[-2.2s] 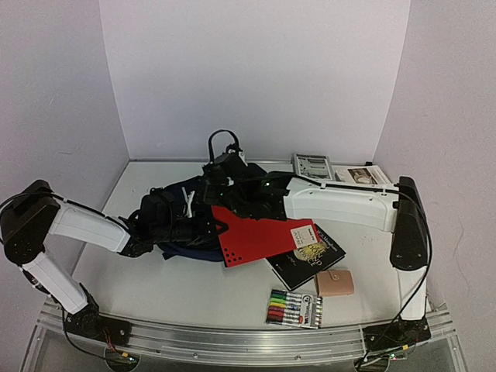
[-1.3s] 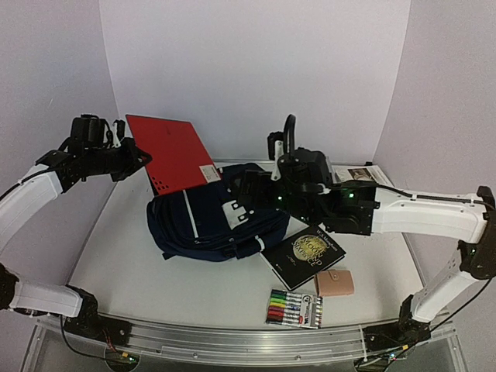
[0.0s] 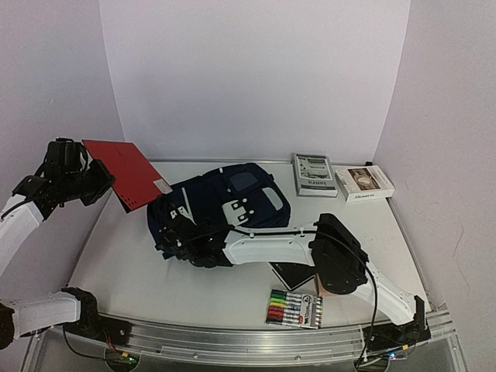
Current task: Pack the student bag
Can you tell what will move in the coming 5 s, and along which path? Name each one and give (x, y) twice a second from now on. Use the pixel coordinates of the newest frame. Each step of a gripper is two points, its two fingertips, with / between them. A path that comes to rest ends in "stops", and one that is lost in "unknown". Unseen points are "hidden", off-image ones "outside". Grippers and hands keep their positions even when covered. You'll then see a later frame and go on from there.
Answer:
red folder: (126, 172) (130, 173) (137, 164) (150, 158) (163, 179) (172, 194) (185, 195) (201, 196) (221, 205) (230, 212) (238, 218)
navy backpack: (219, 213) (223, 211) (220, 214) (223, 215) (250, 200) (260, 195) (255, 198) (243, 205) (231, 211) (230, 215) (232, 219)
left gripper: (115, 179)/(113, 182) (115, 179)/(114, 182) (115, 172)/(114, 175) (119, 168)/(117, 171) (130, 187)/(128, 190) (139, 201)/(137, 203) (153, 199)/(151, 202) (168, 198)/(167, 201) (185, 207)/(183, 210) (184, 201)/(177, 212) (179, 194)/(168, 214)
right gripper: (165, 240)/(172, 248) (173, 240)/(178, 245) (180, 232)/(184, 236) (201, 210)/(204, 214) (238, 185)/(240, 189) (252, 176)/(254, 180) (249, 176)/(250, 180) (235, 179)/(236, 182) (222, 181)/(224, 185) (218, 184)/(219, 190) (214, 186)/(216, 195)

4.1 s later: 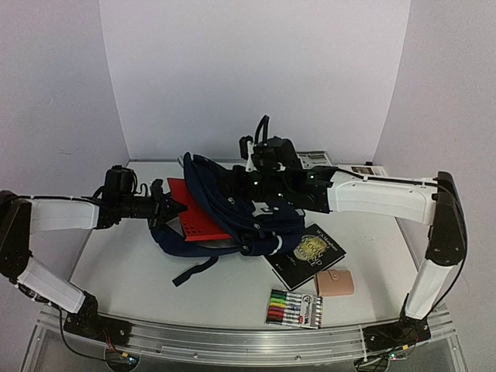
red folder: (223, 206) (231, 213) (239, 219) hidden hidden hidden hidden hidden hidden hidden hidden
left gripper: (188, 208)/(185, 211) (183, 200)/(176, 213) (178, 193)/(167, 215) (166, 193)/(150, 215) (153, 194)/(134, 216) stops
right gripper: (221, 181)/(222, 185) (217, 184)/(219, 191) (213, 187)/(215, 196) (255, 182)/(259, 193) (298, 177)/(302, 189) (301, 185)/(309, 199) (305, 186)/(313, 199) (304, 179)/(313, 192) (313, 161)/(320, 175) (318, 165)/(323, 179) (326, 175)/(332, 188)

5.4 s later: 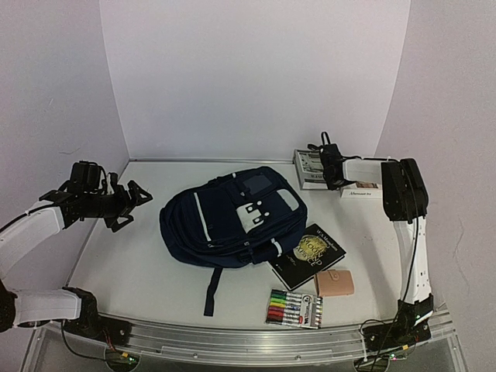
white Afternoon tea book: (363, 181) (364, 181) (366, 180) (369, 178) (363, 177) (330, 184) (285, 186) (242, 195) (215, 213) (210, 213) (180, 194)
grey ianra book: (316, 170) (316, 170) (316, 170) (316, 170) (316, 170) (314, 170) (307, 171) hidden (302, 172) stops
left gripper: (153, 198)/(133, 219) (153, 200)/(133, 221) (151, 199)/(132, 220) (149, 199)/(129, 220) (147, 199)/(128, 219) (149, 198)/(130, 218) (152, 193)/(136, 214) (161, 193)/(150, 216) (170, 199)/(162, 221) (171, 202)/(163, 220) (158, 184)/(151, 196)
right gripper: (325, 175)/(332, 188) (332, 181)/(335, 194) (337, 179)/(338, 191) (340, 175)/(341, 186) (339, 172)/(337, 183) (306, 182)/(305, 193) (262, 186)/(262, 196) (214, 207)/(215, 216) (185, 232)/(187, 242) (181, 236)/(183, 247) (187, 220)/(193, 237)

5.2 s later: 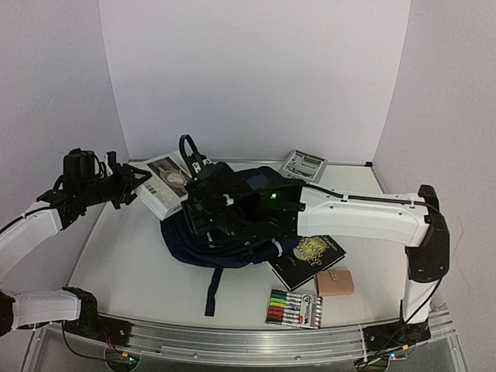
red folder: hidden hidden hidden (248, 215) (250, 213) (252, 210) (251, 212) (239, 224) (234, 228) stops
navy backpack: (233, 218) (233, 218) (235, 217) (240, 214) (245, 209) (250, 207) (251, 208) (236, 217) (230, 220) stops
white Afternoon tea book: (166, 184) (145, 164) (143, 171) (144, 177) (150, 179) (159, 193) (167, 210) (195, 213) (216, 210) (219, 212) (218, 216)
grey ianra book: (302, 172) (302, 172) (303, 172) (306, 172) (310, 171) (313, 170) stops
left gripper: (152, 174)/(146, 184) (126, 154)/(121, 164) (122, 163)/(118, 173) (122, 169)/(117, 178) (123, 171)/(119, 181) (130, 185)/(126, 196) (142, 199)/(137, 211) (173, 202)/(167, 214) (195, 200)/(189, 213) (192, 206)/(177, 222) (191, 220)/(175, 235)
right gripper: (190, 212)/(198, 231) (188, 221)/(196, 236) (185, 234)/(194, 246) (195, 229)/(201, 237) (218, 203)/(221, 207) (234, 184)/(236, 188) (234, 182)/(235, 186) (220, 190)/(221, 195) stops

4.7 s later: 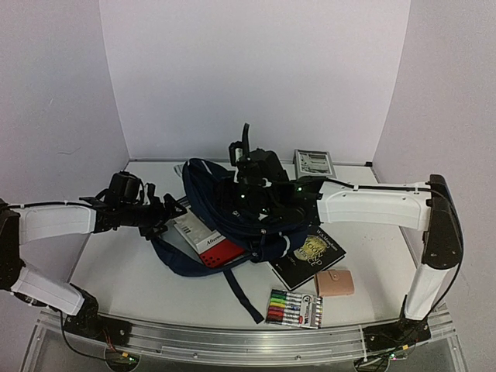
white Afternoon tea book: (218, 216) (218, 216) (232, 208) hidden hidden hidden hidden hidden hidden hidden hidden
grey ianra book: (315, 170) (315, 170) (315, 170) (315, 170) (315, 170) (315, 170) (316, 170) (323, 175) (333, 183) (314, 188) (258, 195)
left gripper: (187, 211)/(167, 229) (193, 226)/(181, 238) (211, 218)/(200, 229) (180, 208)/(166, 225) (161, 203)/(143, 224) (158, 204)/(138, 225) (158, 209)/(138, 230) (156, 212)/(137, 233) (154, 211)/(135, 232) (161, 202)/(143, 223) (180, 188)/(165, 212)
right gripper: (218, 191)/(219, 196) (218, 191)/(219, 196) (215, 192)/(216, 197) (213, 184)/(216, 200) (252, 159)/(252, 181) (283, 160)/(284, 179) (291, 172)/(294, 188) (301, 177)/(302, 190) (316, 178)/(316, 188) (310, 172)/(308, 182) (247, 191)/(248, 204)

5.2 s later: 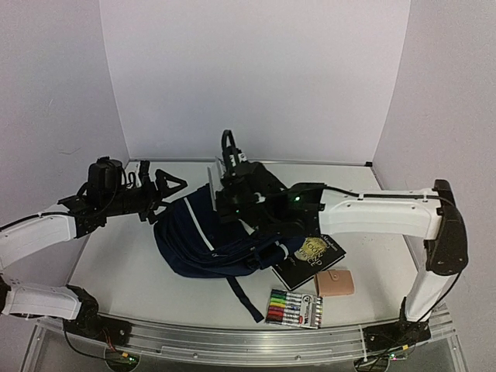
grey ianra book: (235, 198) (234, 209) (233, 212) (233, 212) (232, 212) (231, 212) (235, 209) (238, 213) (237, 218) (233, 218) (228, 207)
left gripper: (187, 184)/(173, 208) (186, 192)/(173, 217) (192, 203)/(179, 228) (208, 215)/(195, 231) (214, 218)/(201, 232) (211, 214)/(199, 228) (196, 196)/(187, 213) (194, 199)/(189, 213) (200, 209)/(195, 215) (201, 204)/(197, 209) (198, 195)/(195, 200)
right gripper: (218, 202)/(221, 215) (206, 197)/(212, 219) (240, 185)/(249, 200) (240, 197)/(253, 206) (238, 205)/(251, 212) (238, 206)/(250, 213) (243, 193)/(250, 199) (247, 192)/(253, 198) (250, 194)/(255, 199) (250, 192)/(258, 196) (250, 180)/(263, 184)

